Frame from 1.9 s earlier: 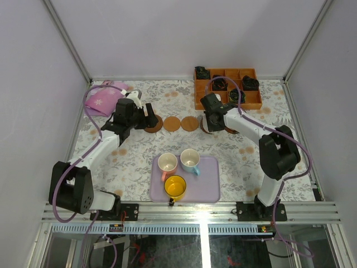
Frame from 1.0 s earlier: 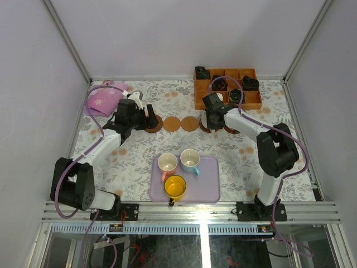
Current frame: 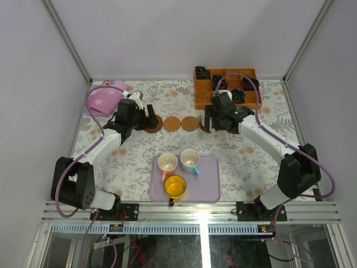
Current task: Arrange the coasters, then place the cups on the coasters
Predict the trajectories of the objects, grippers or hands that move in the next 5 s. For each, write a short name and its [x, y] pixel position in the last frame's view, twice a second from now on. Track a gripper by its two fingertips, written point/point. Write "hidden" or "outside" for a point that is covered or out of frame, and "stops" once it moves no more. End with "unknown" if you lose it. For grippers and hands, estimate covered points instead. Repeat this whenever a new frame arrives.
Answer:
light blue cup: [190, 161] [190, 161] [190, 161] [190, 161] [189, 158] [190, 151] hidden hidden [189, 116] stops
robot's left gripper: [144, 123]/[158, 121] [144, 123]/[158, 122] [144, 124]/[158, 122] [143, 131]/[155, 130] [141, 141]/[152, 139] [141, 143]/[152, 141] [141, 141]/[152, 139] [142, 138]/[154, 136] stops
robot's right gripper: [207, 126]/[223, 126] [196, 150]/[212, 143] [195, 171]/[210, 162] [193, 171]/[204, 164] [194, 171]/[198, 168] [196, 167]/[197, 166] [195, 144]/[197, 144] [194, 130]/[196, 129] [190, 125]/[192, 124] [191, 126]/[193, 126] [192, 128]/[193, 128]

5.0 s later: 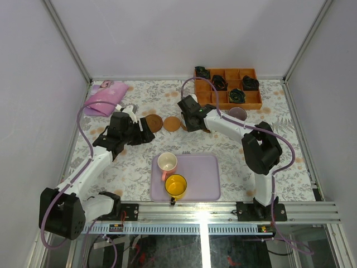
pink cup: [167, 165] [167, 165] [167, 165] [167, 165] [167, 165] [167, 165] [167, 165] [167, 165] [165, 162] [167, 155] [167, 135]
robot's left gripper: [143, 138]/[154, 136] [143, 138]/[154, 136] [143, 137]/[154, 136] [141, 136]/[154, 134] [149, 150]/[163, 149] [155, 166]/[169, 166] [158, 171]/[171, 171] [159, 176]/[168, 176] [165, 175]/[167, 175] [162, 164]/[164, 164] [166, 144]/[168, 145]
robot's right gripper: [192, 128]/[193, 128] [191, 127]/[193, 127] [186, 125]/[194, 124] [185, 123]/[200, 120] [188, 112]/[205, 109] [193, 110]/[210, 108] [194, 110]/[212, 107] [195, 112]/[212, 109] [196, 115]/[214, 112] [199, 115]/[216, 112] [202, 112]/[219, 109]

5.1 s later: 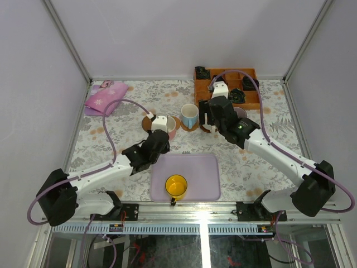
pink cup: [167, 128] [168, 120] [170, 115] [172, 116] stops
robot's left gripper: [163, 137]/[165, 137] [165, 127]/[167, 127] [166, 121]/[168, 121] [169, 122]/[170, 122] [168, 122]/[169, 122] [167, 122]/[169, 122] [166, 124]/[168, 124] [166, 124]/[169, 124] [166, 124]/[170, 124] [166, 125]/[171, 125] [165, 127]/[174, 127]

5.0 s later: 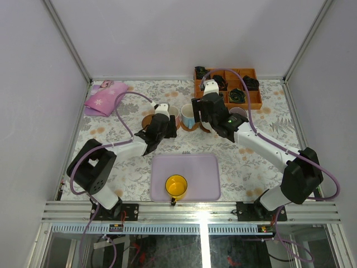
yellow cup with black handle: [176, 188] [176, 188] [176, 188] [176, 188] [176, 188] [176, 188] [176, 188] [175, 185] [172, 179] [168, 171] [160, 150]
robot's left gripper: [165, 127]/[175, 128] [166, 128]/[177, 128] [168, 129]/[180, 130] [156, 128]/[172, 129] [157, 152]/[175, 156] [160, 175]/[177, 181] [163, 190]/[181, 198] [157, 191]/[173, 197] [164, 189]/[170, 191] [164, 184]/[166, 184] [160, 164]/[163, 164]

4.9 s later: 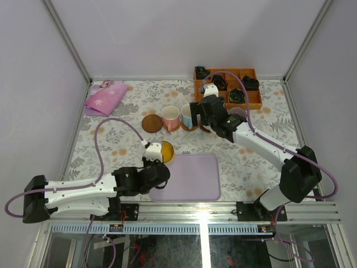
yellow cup with black handle: [163, 153] [142, 130] [145, 117] [150, 113] [150, 116] stops
robot's left gripper: [161, 165]/[163, 165] [141, 143]/[143, 142] [144, 125]/[146, 125] [148, 122]/[150, 122] [148, 125]/[150, 125] [147, 128]/[149, 127] [148, 127]/[149, 127] [143, 126]/[154, 126] [139, 125]/[152, 124] [124, 116]/[143, 112] [94, 119]/[112, 109]
robot's right gripper: [195, 117]/[214, 113] [204, 110]/[223, 108] [212, 103]/[231, 103] [212, 102]/[231, 102] [211, 103]/[231, 102] [210, 103]/[230, 102] [210, 103]/[229, 102] [209, 103]/[228, 103] [209, 103]/[228, 103] [240, 97]/[259, 102] [269, 104]/[287, 115]

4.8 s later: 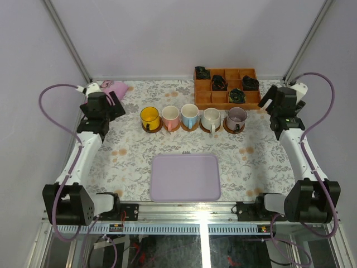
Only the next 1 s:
robot's left gripper: [100, 116]/[119, 108] [94, 123]/[113, 114] [92, 127]/[110, 116]
robot's right gripper: [266, 101]/[283, 111] [273, 111]/[291, 122] [274, 114]/[292, 125]

